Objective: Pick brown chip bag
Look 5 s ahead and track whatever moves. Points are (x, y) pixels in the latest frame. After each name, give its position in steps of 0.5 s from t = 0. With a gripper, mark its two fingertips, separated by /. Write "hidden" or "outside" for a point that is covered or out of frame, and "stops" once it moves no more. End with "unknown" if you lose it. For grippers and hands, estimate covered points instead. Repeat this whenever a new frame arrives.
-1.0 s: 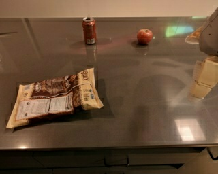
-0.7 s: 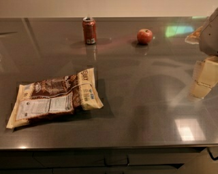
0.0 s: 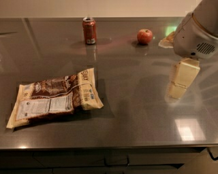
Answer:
brown chip bag: (55, 98) (55, 98) (55, 98) (55, 98) (55, 98) (55, 98) (55, 98) (54, 98) (52, 99) (55, 97) (59, 91)
robot gripper: (170, 101)/(159, 45) (145, 104)/(136, 50) (120, 106)/(113, 54) (100, 107)/(103, 59) (86, 110)/(94, 64) (77, 110)/(89, 68) (72, 108)/(87, 72) (71, 106)/(84, 80) (75, 102)/(81, 93) (80, 95)/(84, 89) (81, 84)/(84, 80)

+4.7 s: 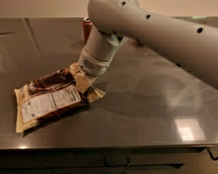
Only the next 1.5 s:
brown chip bag: (57, 97) (61, 88) (66, 75) (69, 64)
robot gripper: (81, 92)/(84, 88) (81, 80)/(84, 76) (80, 63)/(84, 59) (80, 49)/(84, 46)

